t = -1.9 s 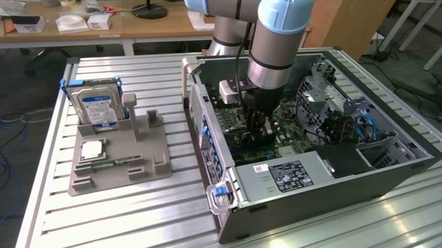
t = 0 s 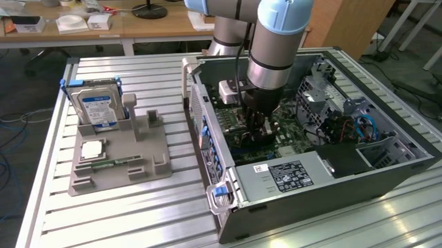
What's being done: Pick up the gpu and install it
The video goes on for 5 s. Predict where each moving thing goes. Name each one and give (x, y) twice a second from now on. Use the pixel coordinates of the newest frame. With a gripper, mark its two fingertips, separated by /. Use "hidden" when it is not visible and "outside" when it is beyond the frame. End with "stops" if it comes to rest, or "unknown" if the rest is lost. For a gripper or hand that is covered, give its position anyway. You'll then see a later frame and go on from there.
gripper: (248, 138)/(251, 143) (248, 136)/(252, 145) (248, 134)/(252, 144) (249, 130)/(254, 140) (251, 126)/(256, 135) (252, 124)/(256, 133) (253, 126)/(255, 130) stops

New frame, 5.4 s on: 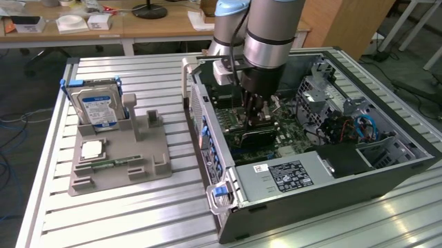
gripper: (248, 129)/(248, 129) (242, 130)/(242, 130) (236, 131)/(236, 131) (231, 132)/(231, 132) (230, 133)/(230, 133) (230, 135)/(230, 135) (229, 137)/(229, 137) (229, 137)/(229, 137) (229, 137)/(229, 137) (229, 136)/(229, 136) (230, 133)/(230, 133)

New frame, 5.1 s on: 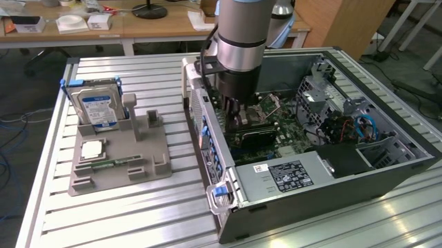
gripper: (230, 132)/(230, 132) (230, 129)/(230, 130) (225, 130)/(225, 130) (221, 131)/(221, 131) (220, 131)/(220, 131) (226, 130)/(226, 130) (227, 129)/(227, 129) (225, 127)/(225, 127) (224, 125)/(224, 125) (220, 124)/(220, 124) (219, 124)/(219, 124)

